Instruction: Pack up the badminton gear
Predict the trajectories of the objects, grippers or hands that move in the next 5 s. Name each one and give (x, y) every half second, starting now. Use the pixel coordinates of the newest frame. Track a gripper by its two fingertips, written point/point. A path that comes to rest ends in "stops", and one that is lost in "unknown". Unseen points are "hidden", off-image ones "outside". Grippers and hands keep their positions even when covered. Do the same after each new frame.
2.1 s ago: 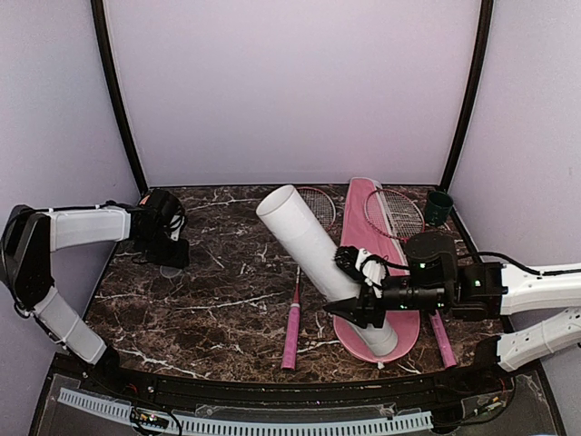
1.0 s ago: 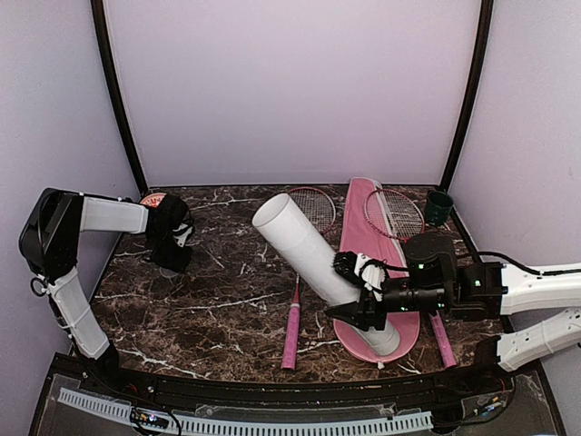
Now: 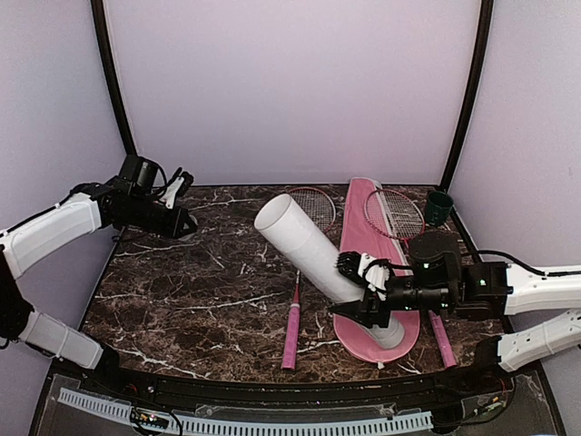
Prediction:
white shuttlecock tube: (328, 270) (328, 277) (329, 278) (331, 279) (332, 279) (334, 279) (337, 280) (343, 283) (344, 286) stops
clear plastic tube lid: (189, 226) (211, 195) (238, 207) (263, 220) (264, 228) (265, 233) (268, 235) (272, 240) (271, 245) stops
robot's left gripper: (196, 230)/(196, 230) (212, 199)/(212, 200) (247, 231)/(247, 231) (259, 228)/(259, 228) (263, 235)/(263, 235) (267, 241)/(267, 242) (270, 243)/(270, 244) (273, 247)/(273, 247) (276, 248)/(276, 256) (273, 238)/(276, 253) (280, 244)/(280, 261)
robot's right gripper: (330, 308)/(337, 281) (334, 311)/(340, 283) (336, 310)/(343, 283) (337, 311)/(344, 284) (337, 311)/(344, 284) (339, 312)/(346, 285) (342, 313)/(349, 286) (347, 314)/(354, 287) stops

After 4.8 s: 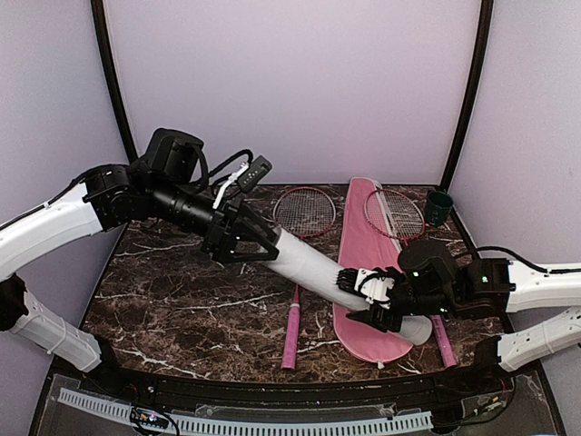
white shuttlecock tube: (344, 287) (346, 290) (350, 292) (338, 279) (330, 231) (320, 181) (306, 177) (271, 176) (237, 187) (204, 216) (185, 239)
clear plastic tube lid: (271, 246) (274, 249) (277, 253) (272, 233) (298, 143) (332, 62) (326, 55) (288, 69) (252, 99) (221, 154) (204, 190)
robot's left gripper: (276, 241)/(277, 257) (280, 247)/(279, 263) (279, 256)/(278, 273) (270, 231)/(273, 251) (210, 190)/(220, 205) (270, 252)/(283, 271) (299, 250)/(307, 266) (292, 250)/(302, 264) (209, 237)/(227, 237) (175, 253)/(193, 249) (169, 269)/(188, 268)
robot's right gripper: (347, 315)/(354, 288) (348, 318)/(355, 291) (351, 319)/(357, 292) (341, 313)/(349, 287) (323, 265)/(336, 245) (293, 194)/(305, 187) (281, 192)/(285, 185) (285, 196)/(292, 186) (315, 190)/(331, 182) (330, 209)/(354, 198) (334, 213)/(359, 201)

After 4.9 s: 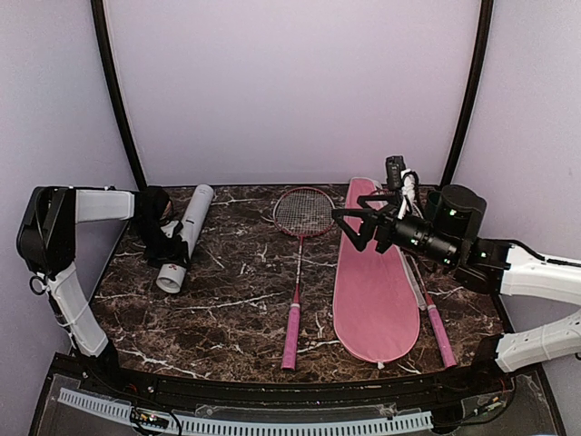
white shuttlecock tube: (186, 239) (180, 241) (177, 241) stops
clear plastic tube lid: (205, 190) (200, 192) (196, 193) stops
pink racket bag: (374, 280) (374, 280) (374, 280) (374, 280) (374, 280) (374, 280) (372, 278) (371, 273) (366, 253) (344, 217) (328, 229)
robot's left gripper: (170, 269)/(189, 267) (162, 269)/(185, 269) (156, 257)/(185, 257) (148, 223)/(178, 221) (155, 217)/(185, 216) (155, 214)/(185, 213) (155, 214)/(185, 212) (161, 215)/(191, 213) (172, 211)/(201, 210) (182, 195)/(210, 201) (213, 184)/(233, 222)
robot's right gripper: (334, 212)/(359, 200) (340, 217)/(368, 209) (342, 231)/(372, 226) (340, 235)/(365, 235) (334, 237)/(355, 238) (336, 247)/(353, 247) (343, 247)/(343, 247) (345, 227)/(345, 227) (345, 205)/(346, 205) (344, 190)/(345, 190) (331, 194)/(331, 193)

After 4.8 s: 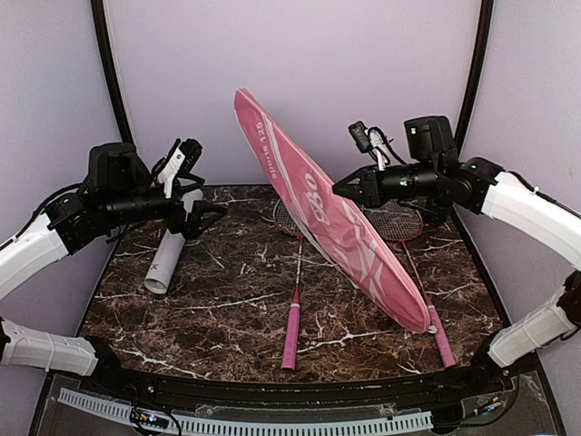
pink racket bag: (330, 216) (322, 259) (316, 278) (309, 271) (276, 263) (246, 268) (243, 277) (244, 277) (243, 276) (234, 271) (237, 272)
robot's left gripper: (204, 183)/(226, 211) (249, 176)/(262, 226) (264, 233)/(264, 249) (263, 252)/(264, 253) (232, 261)/(233, 261) (201, 267)/(210, 266) (232, 263)/(244, 268) (256, 285)/(264, 291) (260, 286)/(260, 286) (249, 264)/(249, 264) (250, 262)/(251, 262)
robot's right gripper: (334, 189)/(335, 189) (315, 234)/(315, 233) (315, 250)/(315, 249) (317, 230)/(331, 210) (342, 198)/(363, 181) (339, 205)/(361, 189) (340, 232)/(360, 225) (341, 253)/(356, 251) (340, 256)/(354, 255) (340, 261)/(349, 262) (302, 256)/(313, 258)

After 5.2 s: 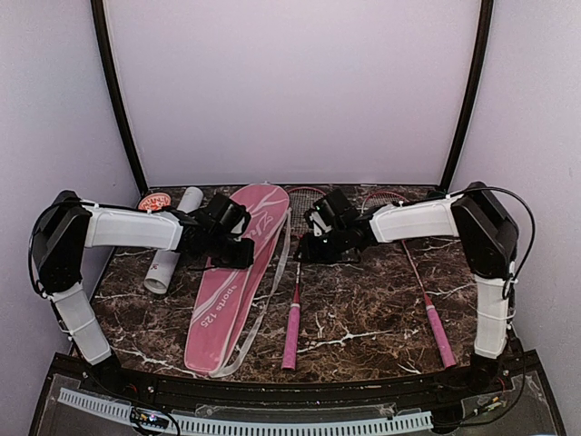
pink racket bag: (238, 272) (239, 272) (244, 272) (249, 270) (250, 268) (256, 264) (266, 270) (274, 275) (281, 278) (294, 284) (286, 287)
pink-handled badminton racket: (299, 263) (302, 263) (346, 265) (355, 266) (366, 256) (360, 282) (348, 288) (326, 279) (309, 282) (326, 296) (315, 292)
robot's left gripper: (251, 261)/(251, 261) (251, 260)/(252, 260) (255, 255)/(255, 255) (255, 245)/(255, 245) (253, 241)/(254, 241) (259, 233)/(259, 233) (272, 238)/(272, 237) (285, 245)/(285, 244) (297, 254)/(297, 254) (316, 266)/(316, 266) (304, 285)/(304, 285)
robot's right gripper: (295, 259)/(307, 260) (297, 261)/(307, 260) (343, 267)/(348, 267) (354, 269)/(355, 269) (364, 254)/(365, 254) (364, 289)/(365, 288) (349, 293)/(350, 293) (322, 282)/(323, 281) (315, 291)/(316, 291) (327, 304)/(328, 304) (317, 304)/(318, 304)

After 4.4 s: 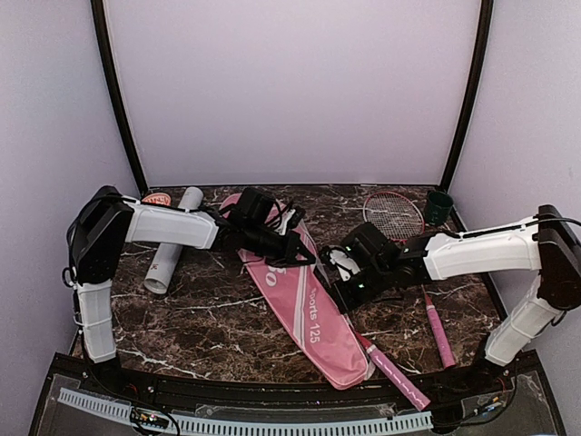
pink racket bag: (295, 283) (287, 287) (278, 291) (270, 294) (270, 296) (269, 296) (269, 296) (271, 292) (277, 285) (276, 283) (271, 283)
pink-handled badminton racket: (327, 296) (316, 292) (306, 288) (295, 284) (296, 285) (296, 285) (296, 285) (292, 282) (290, 276) (288, 274) (285, 274)
robot's left gripper: (314, 262)/(314, 262) (306, 281)/(307, 281) (299, 285)/(299, 285) (297, 285)/(297, 285) (283, 278)/(289, 279) (239, 278)/(254, 278) (226, 299)/(243, 297) (238, 305)/(249, 305) (254, 294)/(264, 295) (251, 277)/(268, 280) (276, 306)/(294, 310)
robot's right gripper: (327, 304)/(328, 304) (320, 306)/(321, 306) (306, 302)/(307, 302) (297, 290)/(298, 290) (295, 273)/(309, 273) (331, 336)/(346, 332) (333, 360)/(345, 358) (326, 357)/(331, 356) (314, 345)/(319, 345) (310, 342)/(315, 343) (308, 341)/(313, 342)

